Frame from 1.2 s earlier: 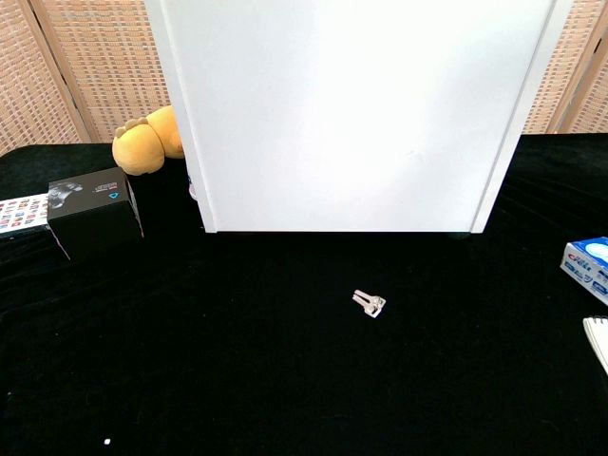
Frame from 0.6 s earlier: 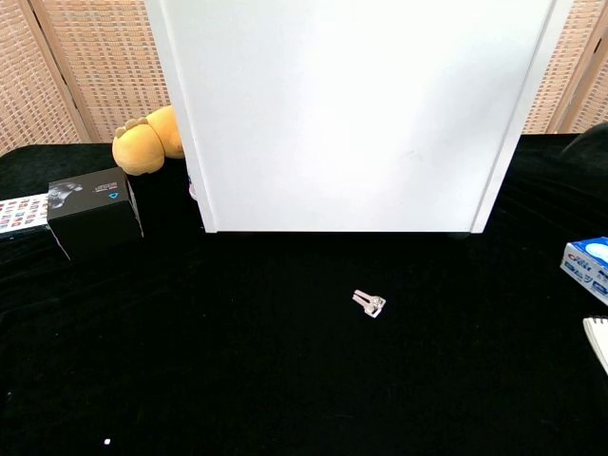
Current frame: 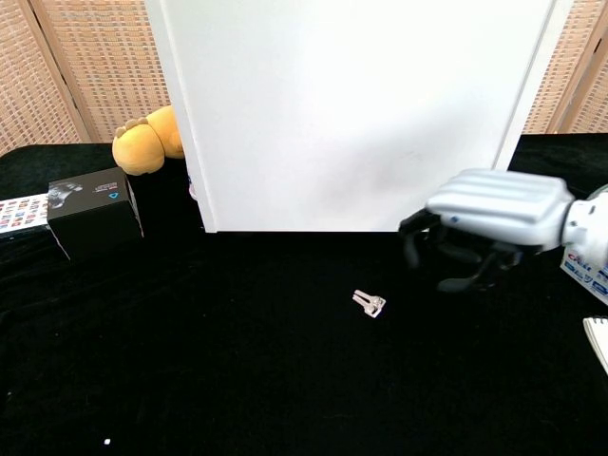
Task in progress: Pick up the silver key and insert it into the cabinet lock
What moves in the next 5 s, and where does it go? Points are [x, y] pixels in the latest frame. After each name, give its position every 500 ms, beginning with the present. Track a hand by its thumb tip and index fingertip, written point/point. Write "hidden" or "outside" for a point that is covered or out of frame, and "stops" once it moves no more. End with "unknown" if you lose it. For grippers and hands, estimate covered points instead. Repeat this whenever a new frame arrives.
silver keys on a ring: [370, 303] [370, 303] [370, 303] [369, 303] [369, 303] [370, 304] [372, 299] [372, 255] [371, 135] [369, 23] [368, 3]
silver and black robot hand: [441, 286]/[414, 265] [407, 301]/[386, 288] [393, 306]/[376, 295] [385, 307]/[371, 298] [383, 307]/[371, 300] [378, 302]/[369, 298] [371, 289]/[365, 286] [369, 239]/[364, 235] [371, 113]/[365, 110] [372, 1]/[367, 0] outside

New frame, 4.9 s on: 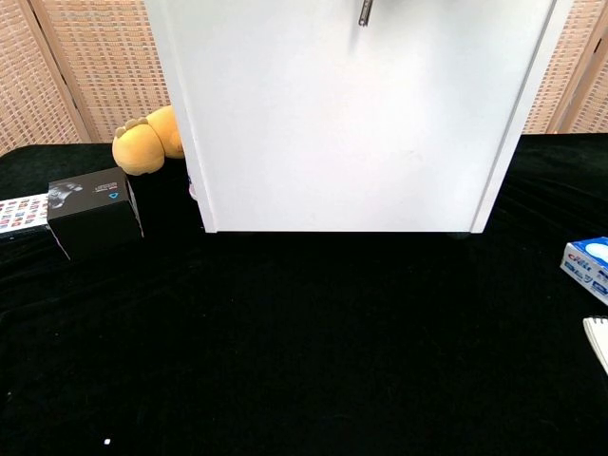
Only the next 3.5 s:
silver keys on a ring: [368, 1] [370, 7] [368, 4] [363, 2] [360, 7] [359, 20] stops

